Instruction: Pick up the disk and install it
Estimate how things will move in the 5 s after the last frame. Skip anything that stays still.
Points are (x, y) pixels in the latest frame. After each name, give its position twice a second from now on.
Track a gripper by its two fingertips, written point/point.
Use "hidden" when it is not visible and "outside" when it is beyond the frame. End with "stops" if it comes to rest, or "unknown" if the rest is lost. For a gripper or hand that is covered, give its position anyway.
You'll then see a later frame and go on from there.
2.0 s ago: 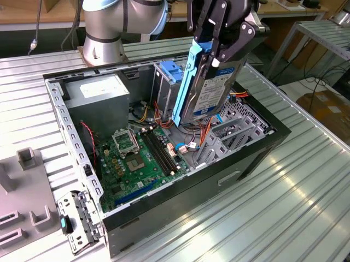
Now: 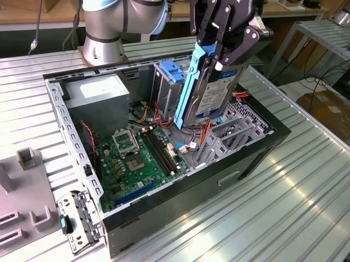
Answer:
hard disk in blue caddy: (212, 84) (218, 85) (224, 87) (232, 90) (241, 92) (247, 93) (249, 95) (250, 96) (250, 98) stops
gripper: (202, 70)/(213, 80) (205, 72)/(215, 83) (216, 72)/(226, 82) (225, 76)/(236, 86) (234, 78)/(244, 88) (243, 78)/(253, 87) (242, 81)/(252, 90) (242, 83)/(252, 92) (242, 85)/(252, 94) (243, 86)/(253, 95) (243, 88)/(253, 97)

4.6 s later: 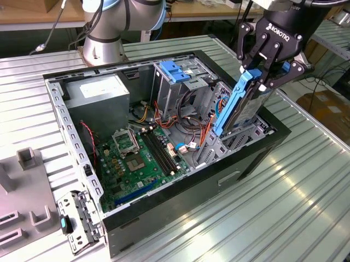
hard disk in blue caddy: (250, 100) (250, 101) (250, 101) (250, 101) (250, 101) (249, 102) (247, 104) (246, 107) (244, 109) (243, 111) (242, 113)
gripper: (243, 87)/(253, 96) (243, 88)/(253, 97) (243, 88)/(253, 97) (243, 87)/(253, 97) (242, 87)/(252, 96) (242, 89)/(251, 98) (240, 91)/(250, 100) (239, 94)/(248, 103) (237, 96)/(247, 106) (236, 99)/(245, 108) (234, 103)/(243, 112)

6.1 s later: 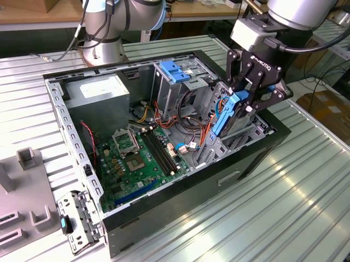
hard disk in blue caddy: (240, 117) (238, 119) (237, 121) (236, 123) (234, 125) (234, 126) (232, 128) (230, 133) (227, 137) (224, 142) (224, 142)
gripper: (233, 105)/(242, 114) (231, 108)/(240, 117) (230, 110)/(239, 119) (229, 112)/(238, 121) (228, 114)/(236, 123) (227, 116)/(235, 125) (227, 116)/(235, 125) (225, 114)/(238, 127) stops

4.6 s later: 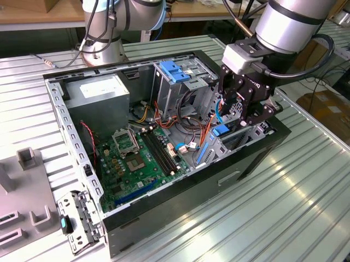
gripper: (225, 114)/(237, 127) (225, 114)/(237, 127) (228, 118)/(234, 125) (230, 121)/(231, 122) (230, 122)/(230, 122) (230, 122)/(230, 122) (230, 122)/(230, 122) (233, 121)/(233, 121) (241, 118)/(241, 118) stops

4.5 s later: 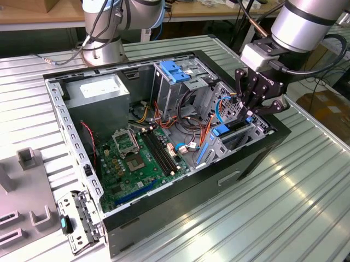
gripper: (243, 117)/(243, 117) (243, 117)/(243, 117) (243, 117)/(243, 117) (244, 115)/(244, 115) (247, 114)/(247, 114) (249, 113)/(249, 113) (249, 113)/(249, 113) (249, 113)/(250, 113) (251, 111)/(252, 111) (253, 109)/(253, 109) (253, 109)/(254, 109)

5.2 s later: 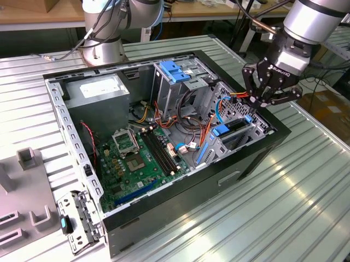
gripper: (253, 109)/(254, 109) (254, 109)/(254, 109) (254, 107)/(254, 108) (252, 104)/(253, 105) (251, 102)/(252, 102) (252, 101)/(252, 101) (253, 98)/(253, 98) (253, 97)/(253, 97) (254, 97)/(254, 97) (253, 95)/(254, 96) (250, 94)/(256, 95)

